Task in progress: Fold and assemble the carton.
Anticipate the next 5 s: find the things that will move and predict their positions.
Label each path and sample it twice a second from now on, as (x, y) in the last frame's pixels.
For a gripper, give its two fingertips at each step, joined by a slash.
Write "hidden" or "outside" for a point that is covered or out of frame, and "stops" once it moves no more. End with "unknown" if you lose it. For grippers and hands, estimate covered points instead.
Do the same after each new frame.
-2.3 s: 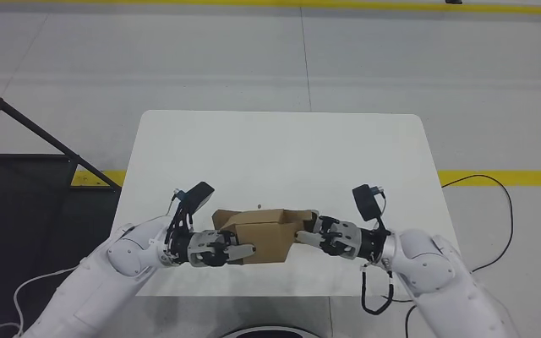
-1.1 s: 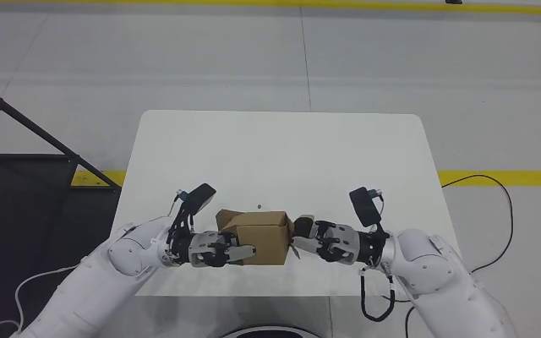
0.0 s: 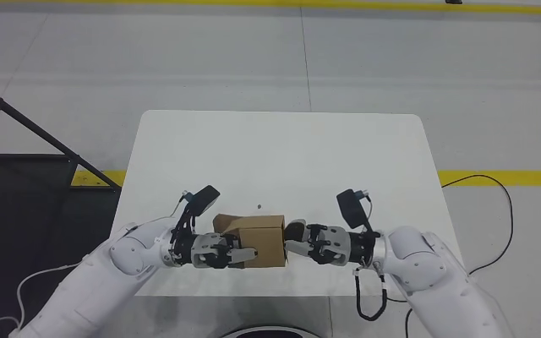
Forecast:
robot's right gripper: (283, 247)/(284, 230) (283, 246)/(284, 232) (280, 245)/(282, 231) (281, 244)/(282, 231) (279, 248)/(279, 237) (278, 250)/(278, 238) (287, 249)/(288, 231) (294, 248)/(294, 228) (289, 255)/(286, 234) (281, 259)/(277, 238) (285, 254)/(282, 233)

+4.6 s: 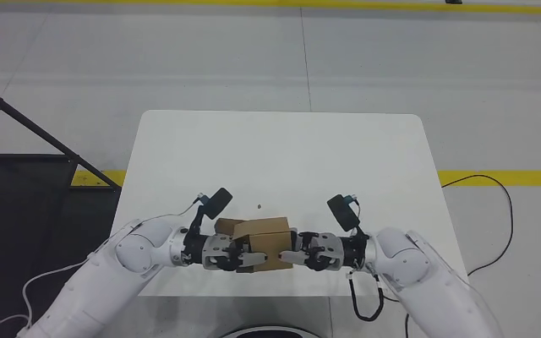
robot's right gripper: (280, 260)/(276, 239) (289, 252)/(285, 231) (306, 245)/(302, 224) (311, 257)/(307, 231) (295, 272)/(287, 238) (286, 272)/(279, 239) (283, 277)/(276, 241) (288, 269)/(281, 234) (308, 261)/(302, 227) (324, 261)/(325, 214) (324, 262)/(325, 214)

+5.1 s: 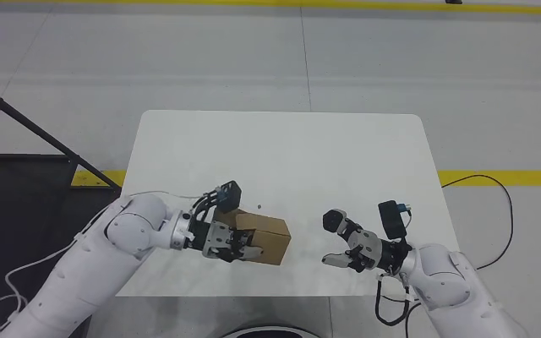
brown cardboard carton: (256, 237) (249, 228) (244, 222) (243, 219) (244, 211) (250, 203) (256, 195) stops
robot's left gripper: (264, 250)/(264, 251) (258, 251)/(258, 251) (250, 243)/(250, 244) (247, 241)/(247, 242) (240, 230)/(239, 230) (248, 223)/(247, 224) (259, 203)/(248, 235) (257, 186)/(241, 238) (234, 161)/(236, 218) (214, 164)/(232, 216) (215, 164)/(233, 216)
robot's right gripper: (324, 262)/(325, 214) (324, 262)/(325, 214) (324, 262)/(325, 214) (324, 262)/(325, 214) (324, 262)/(325, 214) (324, 262)/(325, 214) (324, 262)/(325, 214) (326, 253)/(332, 207) (303, 258)/(320, 201) (296, 257)/(313, 203) (296, 257)/(312, 204)

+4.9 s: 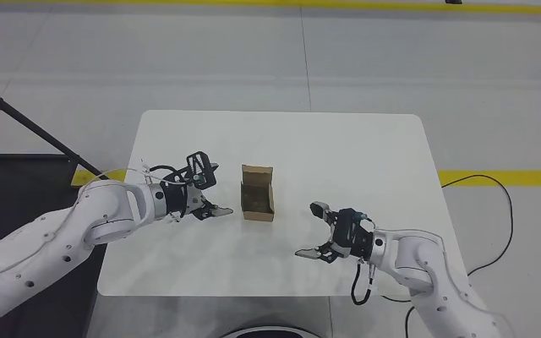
robot's left gripper: (214, 164)/(232, 216) (209, 158)/(234, 206) (214, 174)/(235, 224) (217, 180)/(236, 229) (226, 188)/(244, 235) (235, 186)/(253, 232) (235, 181)/(256, 223) (240, 181)/(260, 223) (243, 181)/(261, 224) stops
robot's right gripper: (296, 257)/(312, 203) (287, 257)/(301, 205) (280, 232)/(300, 187) (275, 234)/(294, 189) (269, 230)/(286, 185) (264, 229)/(278, 183) (263, 228)/(276, 182) (263, 230)/(274, 184) (263, 230)/(274, 184) (261, 225)/(270, 188) (261, 224)/(270, 189)

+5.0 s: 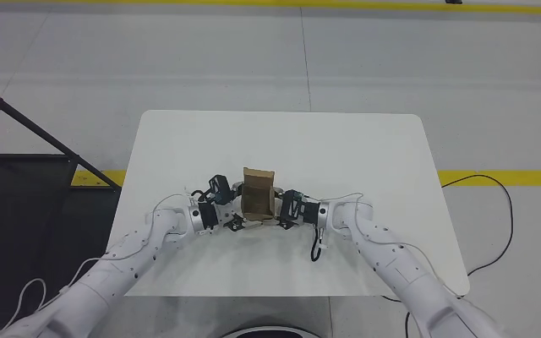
robot's left gripper: (246, 183)/(262, 226) (243, 180)/(260, 222) (222, 167)/(242, 207) (208, 161)/(234, 200) (219, 162)/(245, 201) (230, 166)/(253, 208) (236, 168)/(257, 211) (228, 160)/(250, 201) (213, 147)/(246, 179) (228, 143)/(259, 177) (227, 143)/(257, 178)
robot's right gripper: (261, 224)/(270, 189) (262, 230)/(274, 184) (272, 213)/(289, 168) (274, 206)/(296, 164) (275, 199)/(301, 160) (267, 201)/(292, 161) stops

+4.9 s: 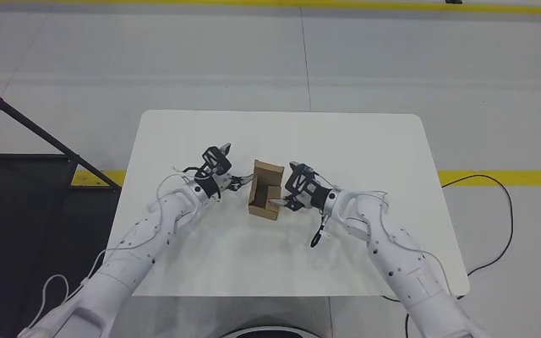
brown cardboard carton: (266, 193) (270, 195) (272, 197) stops
robot's left gripper: (227, 143)/(257, 178) (231, 145)/(259, 183) (231, 149)/(258, 188) (225, 144)/(254, 187) (244, 156)/(265, 204) (252, 159)/(269, 207) (261, 161)/(273, 210) stops
robot's right gripper: (269, 203)/(293, 163) (270, 203)/(295, 163) (274, 203)/(299, 164) (278, 202)/(304, 162) (277, 204)/(302, 165) (277, 204)/(301, 164) (279, 201)/(304, 161) (279, 202)/(303, 161) (279, 200)/(303, 159) (279, 201)/(302, 160) (278, 195)/(303, 154)

